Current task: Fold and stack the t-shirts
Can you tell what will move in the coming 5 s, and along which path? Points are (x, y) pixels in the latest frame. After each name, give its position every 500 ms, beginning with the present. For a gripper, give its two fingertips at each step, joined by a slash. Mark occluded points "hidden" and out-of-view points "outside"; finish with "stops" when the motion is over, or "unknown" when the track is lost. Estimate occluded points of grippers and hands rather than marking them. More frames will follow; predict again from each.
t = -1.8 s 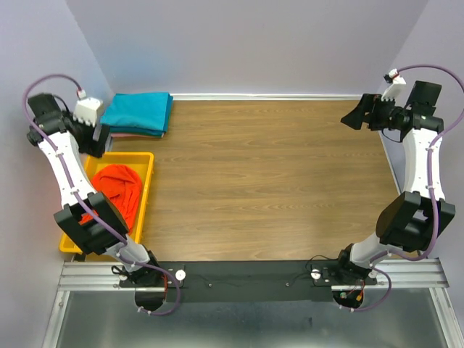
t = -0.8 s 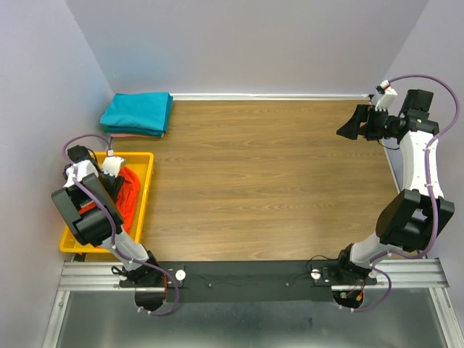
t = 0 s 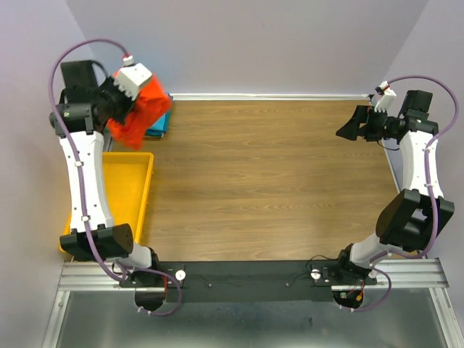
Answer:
orange t-shirt: (138, 110) (235, 164) (241, 177) (242, 178) (238, 170) (228, 158) (225, 145) (224, 139) (203, 143) (202, 144) (201, 147)
robot's left gripper: (133, 105)/(133, 105) (186, 117)/(199, 134) (187, 165)/(196, 178) (203, 186)/(210, 195) (206, 176)/(206, 176) (198, 119)/(198, 119) (221, 116)/(221, 116) (187, 66)/(187, 66) (177, 77)/(177, 77) (177, 82)/(177, 82) (177, 83)/(177, 83)
robot's right gripper: (337, 133)/(354, 133) (335, 142)/(352, 141) (304, 168)/(319, 164) (284, 184)/(297, 181) (284, 182)/(284, 182) (311, 125)/(311, 125) (306, 145)/(320, 138) (306, 149)/(322, 142) (267, 180)/(274, 173) (215, 185)/(222, 172) (211, 184)/(211, 183)

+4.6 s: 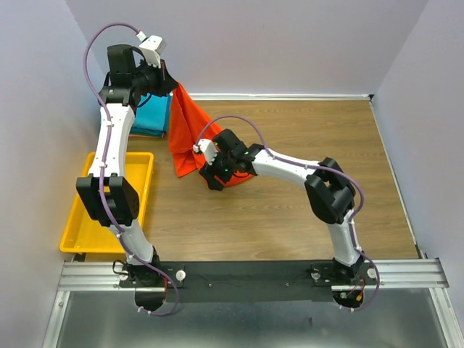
orange t-shirt: (202, 144) (201, 148) (217, 160) (236, 172) (238, 172) (239, 172) (239, 172) (239, 172) (243, 173) stops
robot's left gripper: (177, 83)/(177, 83) (176, 82)/(176, 82) (179, 97)/(179, 97) (183, 121)/(183, 121) (190, 111)/(194, 113) (185, 138)/(190, 140) (189, 160)/(193, 162) (190, 162)/(194, 164) (190, 163)/(195, 165) (192, 167)/(196, 169) (192, 168)/(196, 170)
robot's right gripper: (209, 188)/(217, 174) (216, 185)/(216, 185) (264, 153)/(264, 153) (301, 178)/(301, 178) (304, 167)/(308, 167) (297, 158)/(305, 154) (272, 178)/(279, 171) (294, 182)/(296, 179) (330, 187)/(330, 187) (321, 186)/(323, 184) (302, 203)/(306, 200)

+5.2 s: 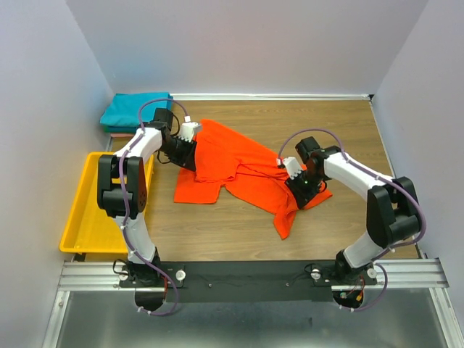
orange t-shirt: (245, 173) (245, 173) (245, 173) (245, 173) (245, 173) (246, 172) (251, 157) (259, 114) (259, 89) (260, 110) (258, 155)
robot's left gripper: (191, 168)/(196, 170) (191, 168)/(196, 170) (191, 170)/(196, 172) (196, 175)/(201, 177) (198, 177)/(203, 179) (201, 157)/(201, 157) (191, 82)/(191, 82) (169, 42)/(169, 42) (137, 22)/(137, 22) (77, 49)/(77, 49) (129, 78)/(129, 78)
robot's right gripper: (299, 207)/(303, 204) (301, 207)/(305, 203) (304, 204)/(304, 204) (305, 201)/(305, 201) (306, 201)/(306, 201) (315, 191)/(315, 191) (344, 127)/(344, 127) (371, 83)/(371, 83) (391, 39)/(391, 39) (458, 29)/(458, 29) (380, 78)/(380, 78)

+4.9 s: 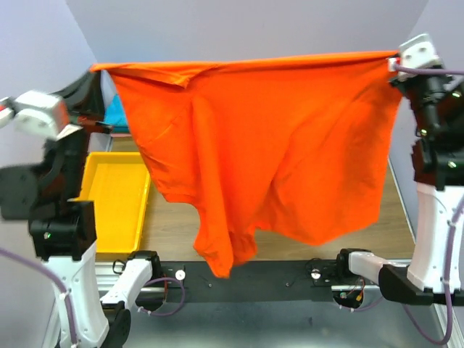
orange t-shirt: (257, 143) (260, 187) (258, 180) (259, 177) (259, 177) (259, 176) (258, 165) (257, 162) (258, 163) stops
robot's left gripper: (99, 64)/(99, 64) (177, 116)/(177, 116) (199, 105)/(199, 105) (192, 97)/(204, 99) (188, 134)/(191, 136) (188, 151)/(189, 151) (180, 134)/(187, 137) (209, 192)/(211, 199) (215, 218)/(215, 226) (209, 202)/(209, 212) (194, 179)/(197, 186)
robot's right gripper: (413, 51)/(413, 51) (341, 125)/(341, 125) (332, 128)/(332, 128) (331, 124)/(341, 116) (335, 154)/(338, 152) (333, 191)/(334, 190) (331, 174)/(334, 172) (335, 194)/(338, 193) (339, 200)/(342, 198) (342, 191)/(344, 189) (337, 193)/(339, 192)

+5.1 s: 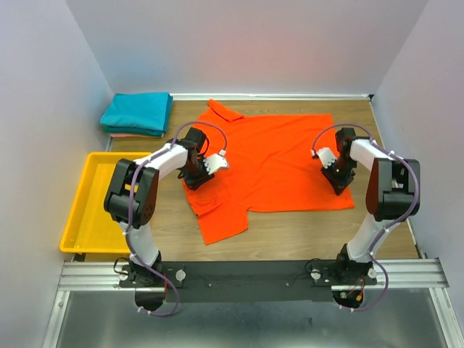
orange t-shirt: (259, 166) (257, 184) (257, 186) (255, 194) stops
robot's left gripper: (194, 183)/(196, 189) (188, 191)/(189, 196) (197, 177)/(198, 181) (202, 156)/(205, 162) (188, 98)/(200, 104) (192, 108)/(205, 111) (194, 126)/(201, 127) (195, 127)/(202, 129) (204, 129)/(209, 131) (203, 130)/(206, 132) (203, 132)/(204, 132)
robot's right gripper: (337, 194)/(339, 193) (340, 198)/(342, 196) (333, 198)/(335, 197) (331, 186)/(336, 181) (323, 139)/(330, 134) (320, 140)/(328, 134) (322, 140)/(326, 136) (322, 140)/(326, 137) (322, 140)/(327, 135) (325, 141)/(330, 136) (327, 140)/(329, 139)

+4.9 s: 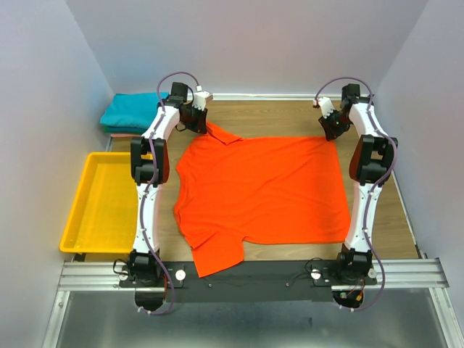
robot's left gripper: (203, 132)/(205, 132) (204, 132)/(204, 132) (205, 118)/(205, 118) (202, 114)/(202, 114) (199, 121)/(199, 121) (195, 141)/(195, 141) (195, 165)/(195, 165) (192, 166)/(196, 171) (196, 145)/(201, 150) (196, 153)/(201, 157) (196, 152)/(200, 154)
robot's right gripper: (327, 140)/(329, 138) (328, 139)/(328, 139) (328, 137)/(328, 137) (332, 129)/(332, 129) (334, 134)/(334, 134) (336, 144)/(336, 144) (335, 160)/(335, 160) (334, 169)/(338, 163) (330, 165)/(333, 162) (332, 180)/(334, 179) (317, 146)/(321, 143)

